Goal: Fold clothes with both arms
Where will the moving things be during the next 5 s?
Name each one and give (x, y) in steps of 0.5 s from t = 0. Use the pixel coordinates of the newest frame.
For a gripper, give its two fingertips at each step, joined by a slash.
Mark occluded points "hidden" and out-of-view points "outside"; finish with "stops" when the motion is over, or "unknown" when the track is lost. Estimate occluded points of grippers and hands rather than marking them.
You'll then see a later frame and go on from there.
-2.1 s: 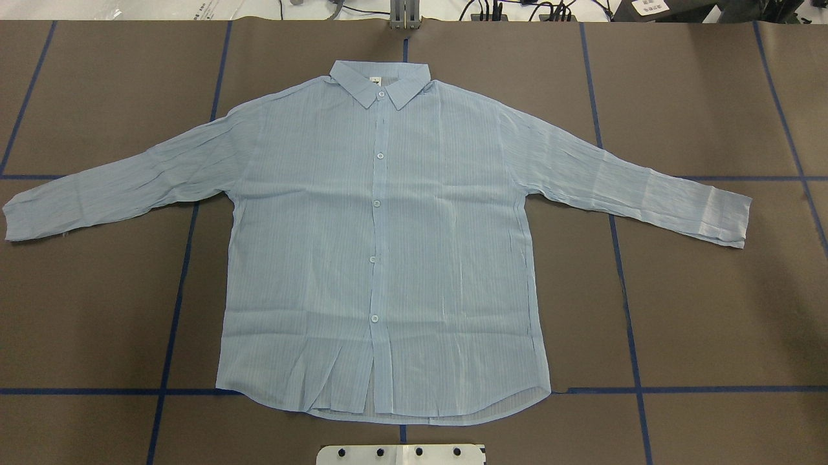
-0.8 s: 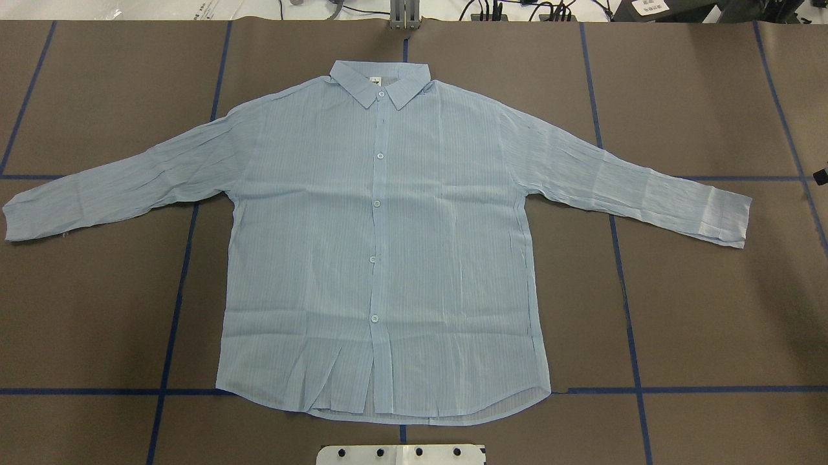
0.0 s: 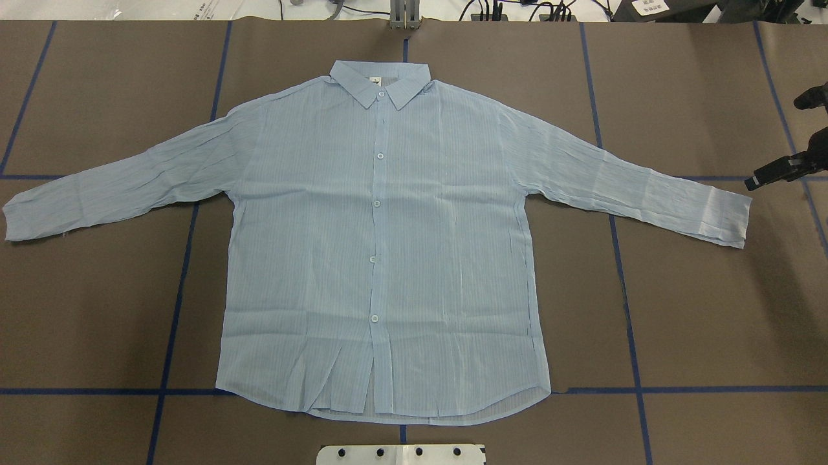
light blue button-up shirt: (380, 238) (380, 238) (380, 238) (380, 238) (380, 238) (378, 238) (369, 239) (360, 242) stops
robot's right gripper: (748, 187)/(783, 178) (744, 195)/(775, 187) (734, 202)/(763, 194) (736, 205)/(753, 200) (740, 200)/(740, 200) (688, 193)/(688, 193) (527, 191)/(527, 191) (388, 137)/(388, 137) (328, 119)/(328, 119) (319, 118)/(319, 118) (316, 118)/(317, 119)

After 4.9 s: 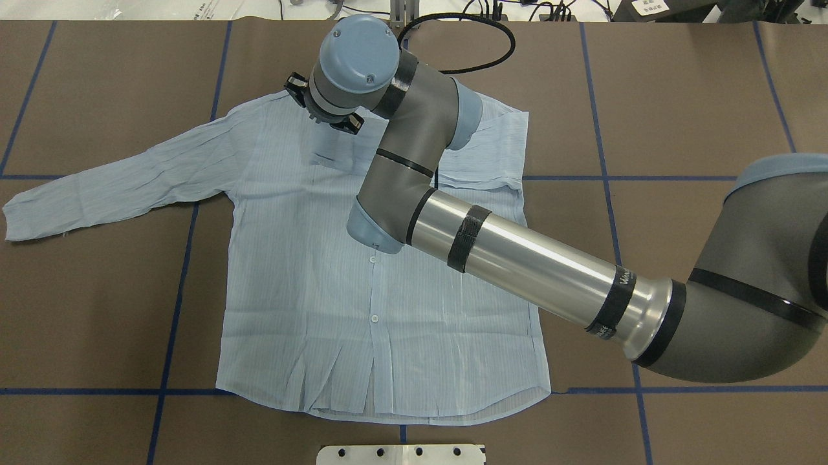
robot's left gripper: outside outside outside outside outside/(8, 190) outside/(17, 199) outside/(20, 201) outside/(22, 204) outside/(22, 207) outside/(21, 210) (22, 203)/(22, 203)
robot's right gripper: (316, 117)/(317, 118) (294, 104)/(324, 125) (312, 100)/(355, 129) (335, 107)/(377, 134) (350, 115)/(392, 142) (356, 119)/(397, 144) stops

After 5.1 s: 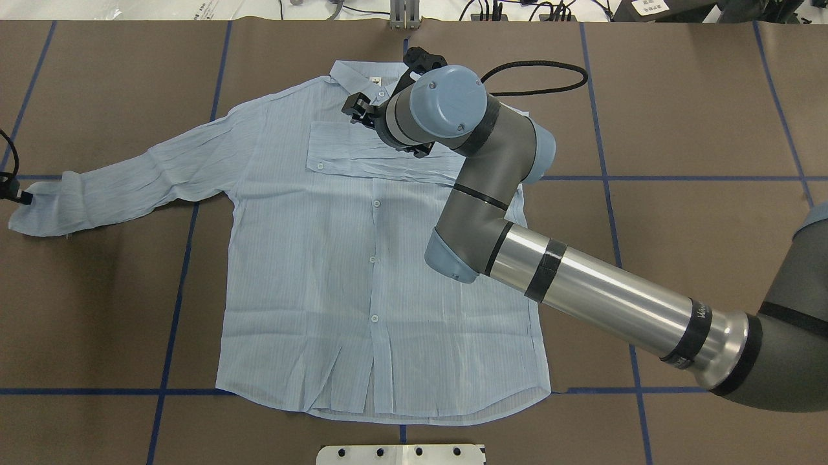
light blue button-up shirt: (360, 243) (366, 244) (374, 247) (377, 248) stops
robot's left gripper: (27, 199)/(28, 199) (133, 165)/(133, 165) (290, 142)/(290, 142) (396, 128)/(396, 128) (435, 129)/(436, 129) (427, 146)/(463, 120) (378, 170)/(415, 142) (352, 177)/(388, 151) (341, 181)/(377, 156) stops
robot's right gripper: (357, 121)/(398, 146) (411, 130)/(452, 152) (503, 137)/(544, 153) (534, 142)/(576, 156) (555, 153)/(596, 166) (561, 171)/(601, 185) (540, 248)/(579, 268) (522, 333)/(565, 356) (515, 386)/(555, 408) (521, 388)/(558, 408) (528, 385)/(559, 402)

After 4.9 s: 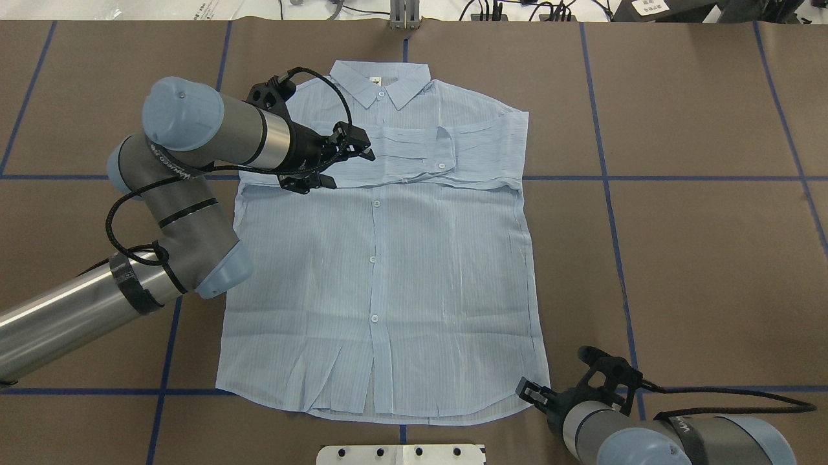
robot's left gripper: (336, 183)/(371, 158) (336, 185)/(371, 160) (309, 211)/(345, 186) (269, 292)/(310, 270) (224, 356)/(268, 335) (214, 384)/(258, 361) (208, 387)/(248, 366) (219, 387)/(242, 374) (228, 384)/(229, 383) (222, 387)/(222, 387) (212, 403)/(212, 403)
robot's right gripper: (527, 386)/(559, 404) (542, 387)/(543, 387) (541, 379)/(541, 379) (542, 379)/(542, 379) (542, 381)/(542, 381) (541, 382)/(541, 382) (540, 382)/(541, 382) (540, 382)/(540, 382) (538, 381)/(539, 381) (545, 387)/(546, 387) (570, 399)/(570, 399)

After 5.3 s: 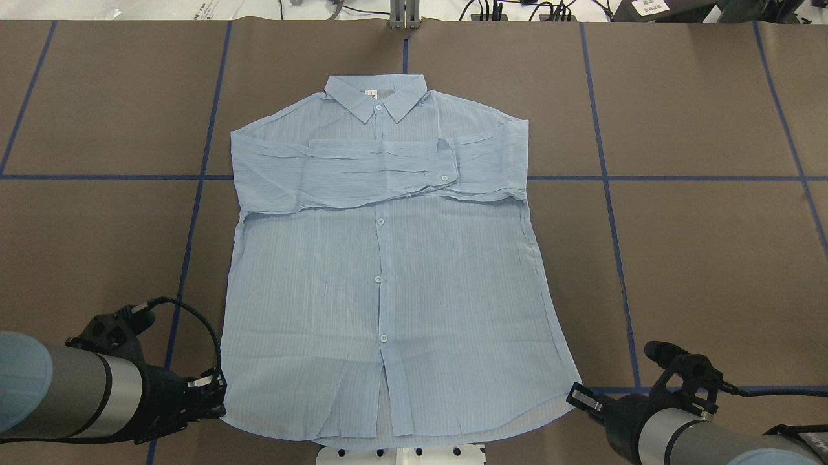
light blue button-up shirt: (387, 271) (385, 244) (384, 212) (381, 181) (378, 171) stops
robot's left gripper: (220, 409)/(220, 409) (251, 344)/(251, 344) (250, 229)/(250, 229) (229, 150)/(229, 149) (230, 112)/(230, 112) (235, 107)/(235, 107) (241, 104)/(241, 104) (241, 106)/(241, 106) (235, 107)/(247, 102) (233, 99)/(245, 94) (227, 99)/(239, 94)
robot's right gripper: (577, 395)/(577, 395) (561, 343)/(561, 343) (531, 250)/(531, 251) (531, 164)/(531, 164) (515, 121)/(515, 121) (508, 111)/(508, 111) (524, 99)/(525, 99) (527, 103)/(528, 104) (515, 101)/(529, 108) (505, 126)/(546, 147) (515, 181)/(555, 203)

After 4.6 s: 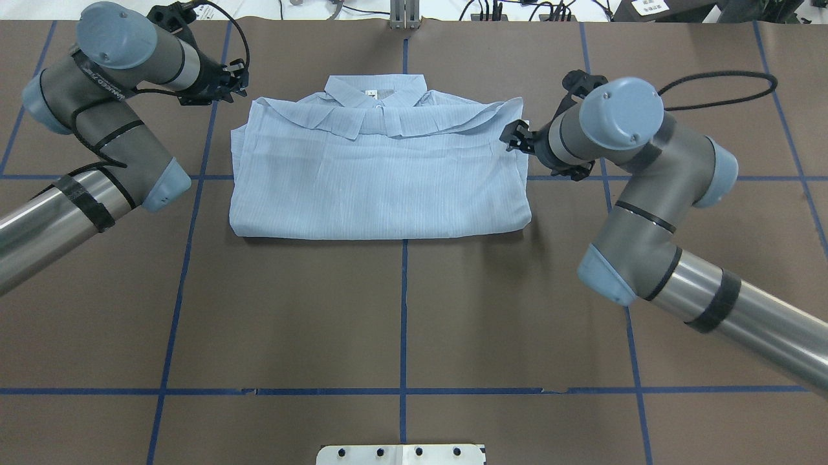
light blue button-up shirt: (379, 165) (379, 165) (379, 165) (380, 166) (381, 167) (390, 180) (424, 235) (460, 293) (482, 328) stops
robot's left gripper: (232, 98)/(244, 93) (226, 99)/(239, 94) (227, 98)/(240, 92) (227, 98)/(240, 92) (225, 99)/(238, 93) (225, 98)/(238, 92) (231, 97)/(244, 90) (240, 120)/(253, 113) (264, 169)/(280, 158) (276, 228)/(299, 209) (293, 284)/(320, 261)
robot's right gripper: (510, 147)/(551, 168) (512, 183)/(551, 206) (517, 192)/(540, 207) (524, 202)/(524, 202) (528, 206)/(528, 206) (548, 250)/(548, 250) (578, 340)/(578, 340) (585, 464)/(585, 464) outside (543, 367)/(583, 402) (534, 263)/(575, 298)

